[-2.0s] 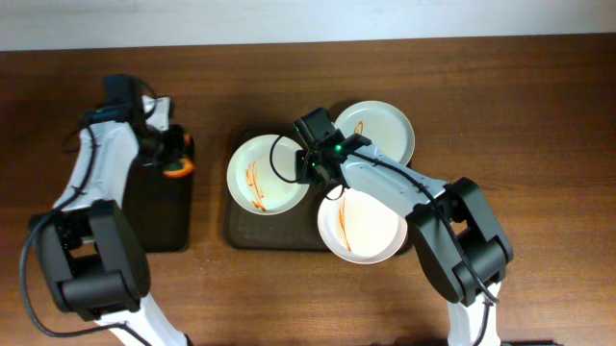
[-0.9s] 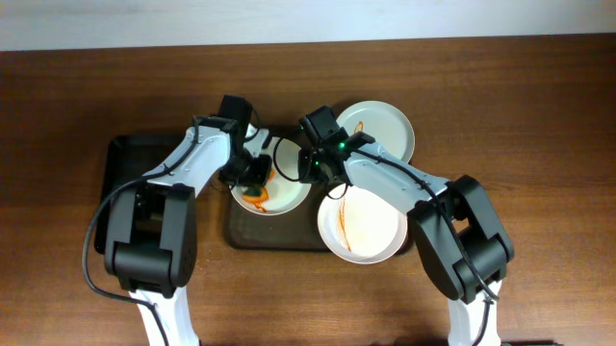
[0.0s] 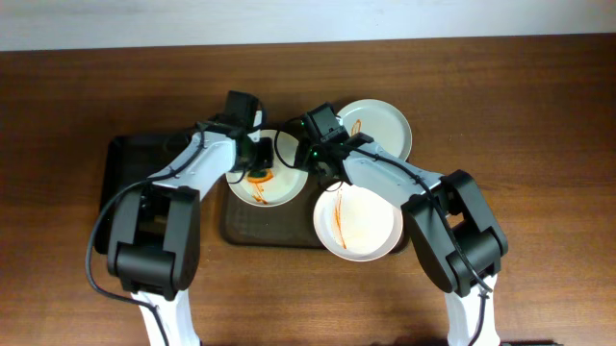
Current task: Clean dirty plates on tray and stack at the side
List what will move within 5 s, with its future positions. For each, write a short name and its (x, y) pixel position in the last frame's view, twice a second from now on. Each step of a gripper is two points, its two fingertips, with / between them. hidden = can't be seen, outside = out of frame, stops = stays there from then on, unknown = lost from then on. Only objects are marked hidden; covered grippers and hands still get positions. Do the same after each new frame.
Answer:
orange and green sponge: (260, 173) (262, 179) (264, 185) (267, 190) (255, 190) (245, 182) (229, 173) (183, 166) (165, 162) (166, 162) (169, 159)
cream plate: (267, 168) (266, 168) (266, 168) (266, 168) (266, 168) (265, 166) (267, 166) (281, 166) (277, 159) (267, 156) (268, 167)
robot's left gripper: (263, 164)/(263, 164) (258, 190)/(258, 190) (233, 186)/(233, 186) (274, 185)/(274, 185) (238, 175)/(238, 175) (260, 185)/(260, 185) (226, 165)/(226, 165) (188, 153)/(188, 153) (165, 156)/(165, 156) (166, 156)/(166, 156) (169, 153)/(169, 153)
robot's right gripper: (304, 158)/(304, 158) (304, 158)/(304, 158) (303, 159)/(303, 159) (302, 159)/(302, 159) (302, 159)/(302, 159) (302, 159)/(303, 159) (299, 162)/(300, 162) (307, 161)/(307, 161) (298, 140)/(299, 140) (310, 144)/(310, 144) (309, 177)/(310, 177)

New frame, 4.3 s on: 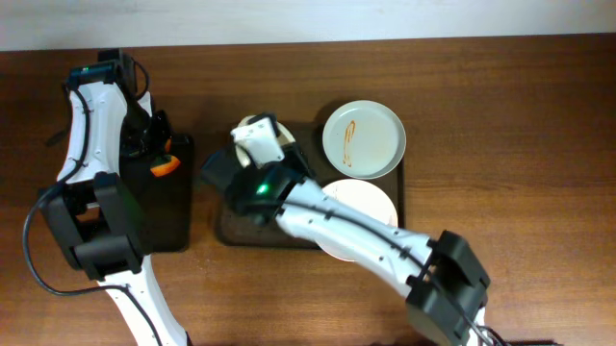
orange and green sponge: (165, 162) (168, 160) (171, 158) (174, 156) (202, 154) (236, 160) (249, 172) (246, 175) (243, 165) (226, 148) (208, 131)
cream plate: (267, 152) (268, 162) (269, 173) (269, 184) (269, 166) stops
robot's left gripper: (165, 156)/(165, 156) (166, 155)/(166, 155) (173, 149)/(173, 149) (176, 148)/(176, 148) (194, 147)/(194, 147) (246, 139)/(246, 139) (251, 164)/(251, 164) (240, 151)/(240, 151) (241, 160)/(241, 160) (244, 180)/(244, 180) (251, 145)/(251, 145)
robot's right gripper: (296, 146)/(297, 146) (307, 165)/(307, 165) (294, 165)/(314, 163) (292, 162)/(304, 153) (306, 157)/(306, 157) stops

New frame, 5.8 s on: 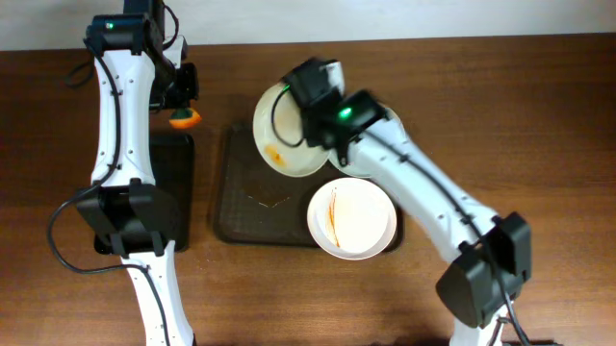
orange and green sponge: (184, 117) (191, 130) (191, 130) (191, 130) (191, 130) (246, 156) (260, 160) (250, 169) (257, 168) (250, 159) (251, 166)
cream plate: (293, 130) (290, 111) (275, 161) (268, 170) (261, 178) (274, 160) stops
robot's left gripper: (188, 105)/(188, 105) (194, 118)/(194, 118) (194, 119)/(194, 119) (194, 118)/(194, 118) (194, 119)/(194, 119) (255, 148)/(255, 148) (269, 152)/(269, 152) (249, 160)/(249, 160) (272, 176)/(272, 176) (249, 153)/(249, 153) (252, 164)/(252, 164)
robot's right gripper: (331, 116)/(331, 116) (320, 111)/(320, 111) (310, 154)/(310, 154) (291, 149)/(307, 143) (295, 160)/(295, 160) (317, 154)/(317, 154) stops

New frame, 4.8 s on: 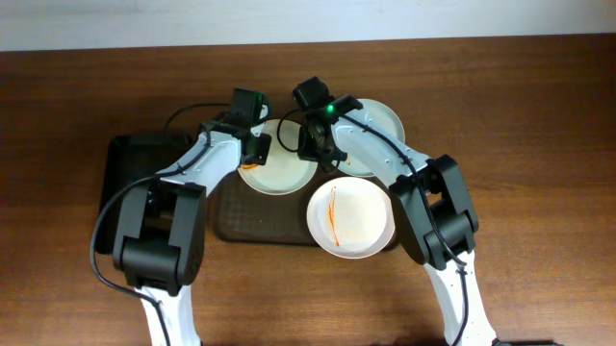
orange and green sponge: (250, 161) (252, 173) (248, 158) (225, 136) (201, 115) (196, 111) (198, 113) (201, 115) (205, 118) stops
cream plate: (276, 157) (276, 157) (275, 156) (282, 136) (288, 117) (314, 131) (350, 148) (394, 157) (438, 166) (456, 169) (456, 169)
pinkish white plate: (350, 217) (350, 217) (350, 216) (350, 216) (350, 216) (350, 216) (350, 216) (350, 216) (350, 216) (334, 215) (286, 198)
robot's left gripper: (250, 157)/(250, 157) (253, 171)/(253, 171) (249, 147)/(249, 147) (212, 94)/(212, 94) (201, 95)/(201, 95) (201, 97)/(201, 97) (200, 98)/(200, 98) (200, 98)/(200, 98) (208, 108)/(208, 108) stops
robot's right gripper: (316, 153)/(316, 153) (316, 153)/(316, 153) (315, 152)/(316, 152) (315, 154)/(315, 154) (308, 122)/(308, 121) (321, 140)/(321, 140) (461, 126)/(462, 126) (488, 188)/(499, 195) (403, 187)/(428, 192) (375, 218)/(378, 218) (311, 181)/(325, 183)

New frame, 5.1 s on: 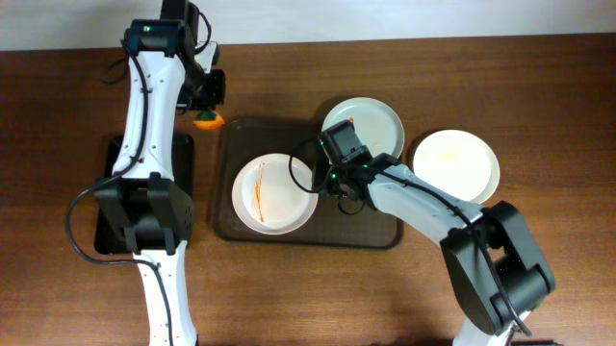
orange and green sponge: (209, 119) (216, 126) (240, 145) (265, 164) (281, 170) (255, 189) (257, 203) (250, 208) (250, 203) (260, 165) (269, 176)
pinkish white plate: (275, 194) (278, 180) (279, 178) (281, 175) stops
robot's left gripper: (213, 107)/(213, 107) (220, 114)/(220, 114) (275, 170)/(275, 170) (271, 185)/(271, 185) (290, 165)/(290, 165) (258, 175)/(258, 175) (269, 203)/(269, 203) (259, 210)/(259, 210) (248, 207)/(248, 207) (270, 152)/(270, 152) (275, 181)/(275, 181)

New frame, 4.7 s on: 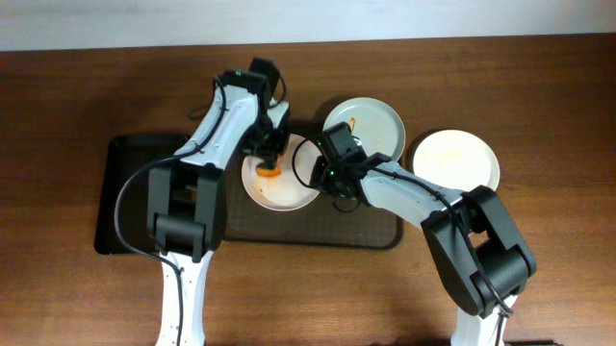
orange and green sponge: (269, 168) (270, 180) (268, 182) (263, 177) (266, 167) (272, 158) (246, 134) (227, 105) (221, 109) (222, 113) (222, 115)
pinkish white plate: (282, 172) (282, 172) (282, 172) (282, 172) (282, 170) (283, 166) (278, 180) (284, 173) (293, 158) (379, 155) (456, 161)
robot's left gripper: (275, 157)/(275, 157) (269, 176)/(282, 179) (255, 177)/(267, 181) (258, 189)/(258, 189) (254, 184)/(254, 184) (276, 142)/(276, 142) (266, 144)/(266, 144) (224, 89)/(224, 89) (221, 90)/(221, 90) (222, 96)/(222, 96) (223, 98)/(223, 98)
robot's right gripper: (321, 179)/(321, 179) (321, 179)/(321, 179) (321, 178)/(321, 179) (321, 178)/(321, 178) (320, 177)/(320, 178) (320, 177)/(320, 177) (317, 180)/(319, 181) (328, 172)/(329, 172) (343, 147)/(343, 147) (371, 149)/(371, 149) (487, 167)/(501, 181)

